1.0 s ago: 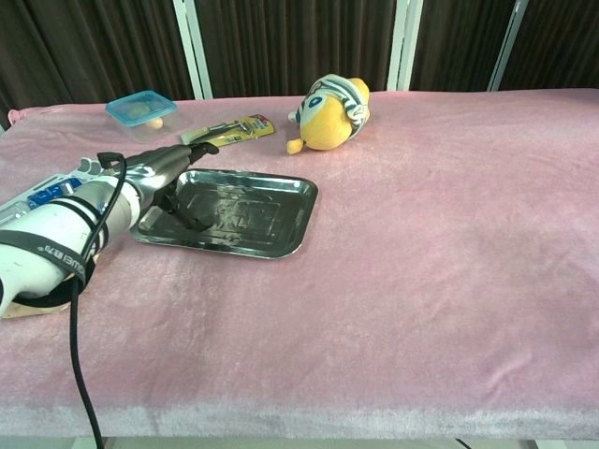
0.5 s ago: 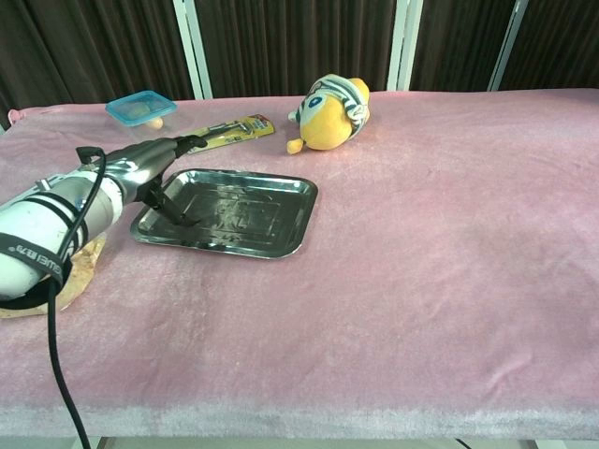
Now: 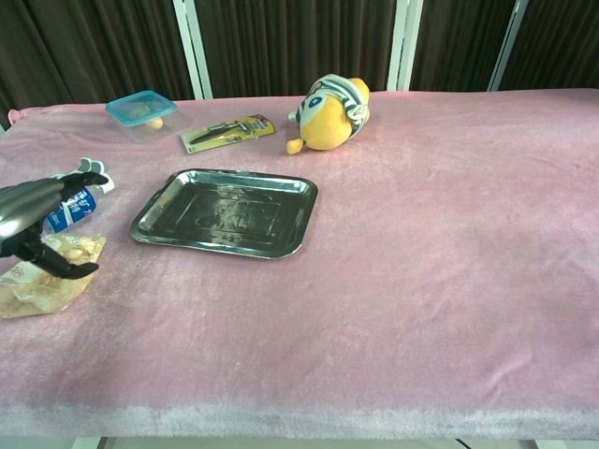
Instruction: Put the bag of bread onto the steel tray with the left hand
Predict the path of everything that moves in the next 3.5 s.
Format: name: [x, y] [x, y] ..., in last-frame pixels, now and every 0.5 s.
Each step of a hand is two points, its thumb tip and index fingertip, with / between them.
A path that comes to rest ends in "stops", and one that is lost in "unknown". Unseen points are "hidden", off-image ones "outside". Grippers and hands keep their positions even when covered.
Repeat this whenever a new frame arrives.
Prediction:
clear bag of bread: [45, 276] [36, 279] [54, 242] [176, 149] [224, 173] [237, 204] stops
five-fingered robot hand: [98, 266]/[108, 181] [70, 286]/[80, 220] [80, 229]/[75, 183] [196, 131]/[186, 85] [236, 155]/[235, 85] [189, 187]/[210, 107] [155, 181]/[175, 103] outside

